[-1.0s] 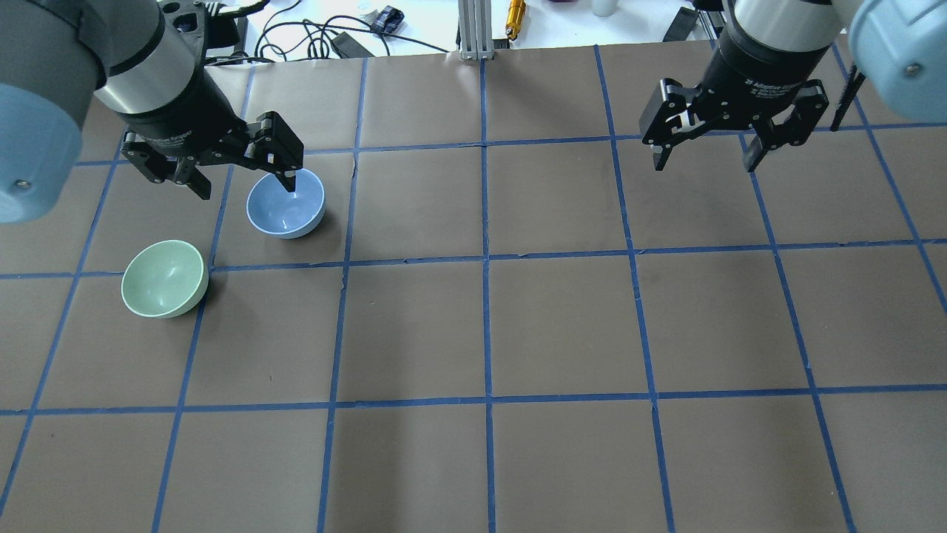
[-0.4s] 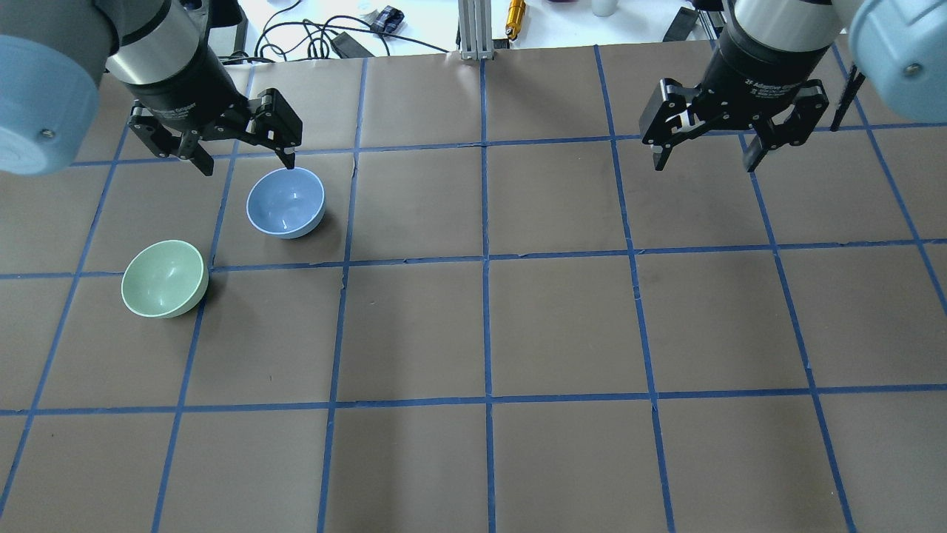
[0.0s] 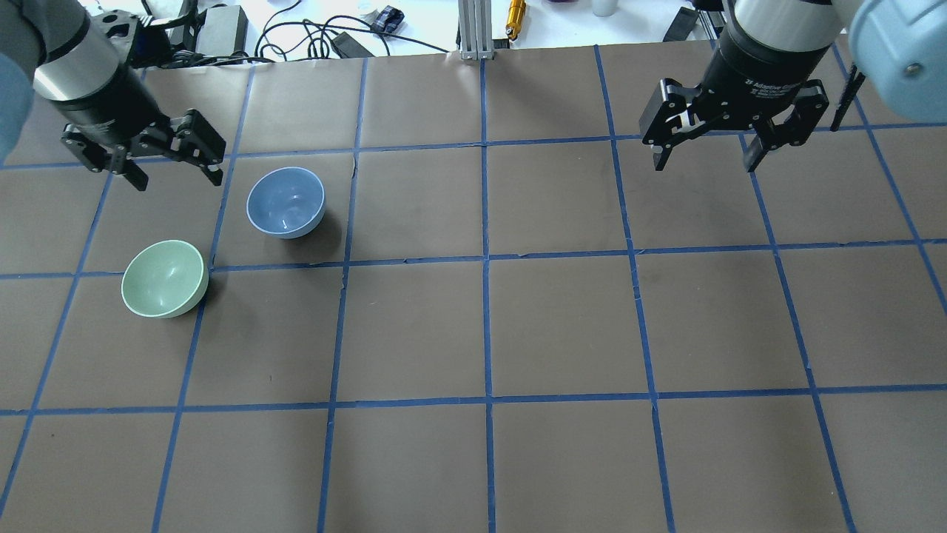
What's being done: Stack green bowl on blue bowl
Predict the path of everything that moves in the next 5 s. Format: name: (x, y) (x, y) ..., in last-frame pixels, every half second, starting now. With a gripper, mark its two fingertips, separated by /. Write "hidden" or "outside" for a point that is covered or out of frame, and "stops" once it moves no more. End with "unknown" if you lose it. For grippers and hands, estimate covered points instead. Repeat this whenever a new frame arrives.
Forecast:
green bowl: (164, 280) (164, 280) (164, 280) (164, 280) (164, 280) (160, 275) (168, 238) (230, 178) (265, 169) (274, 176) (273, 184)
robot's left gripper: (152, 185)/(221, 181) (96, 224)/(156, 225) (86, 255)/(138, 257) (106, 269)/(153, 271) (122, 286)/(144, 286) (131, 284)/(137, 284) (128, 248)/(130, 248) (198, 183)/(200, 183) (236, 177)/(238, 177) (242, 184)/(244, 183) (240, 191)/(242, 191)

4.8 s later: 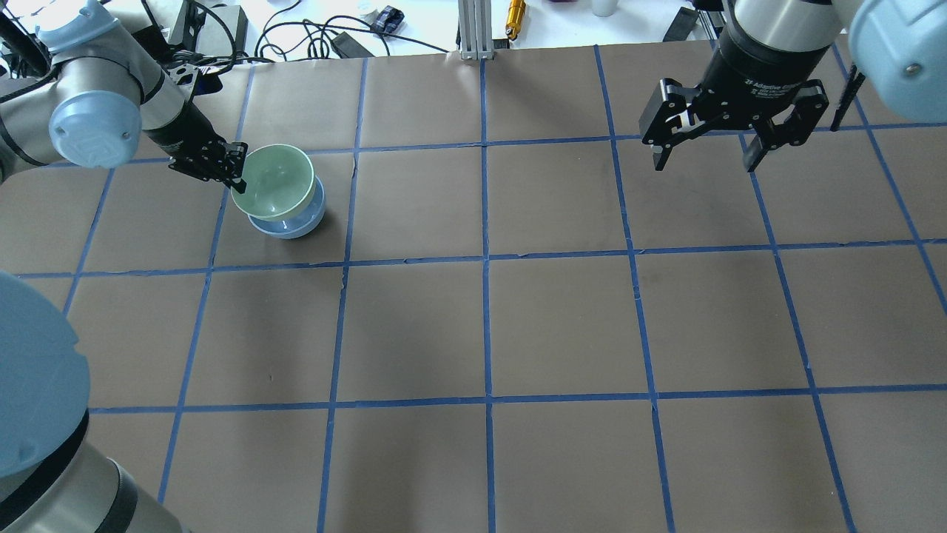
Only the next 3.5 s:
robot's left gripper: (241, 189)/(243, 189) (241, 195)/(243, 195) (241, 195)/(243, 195) (217, 186)/(253, 182) (195, 168)/(247, 166) (199, 166)/(268, 159) (217, 175)/(291, 167) (218, 173)/(293, 166)

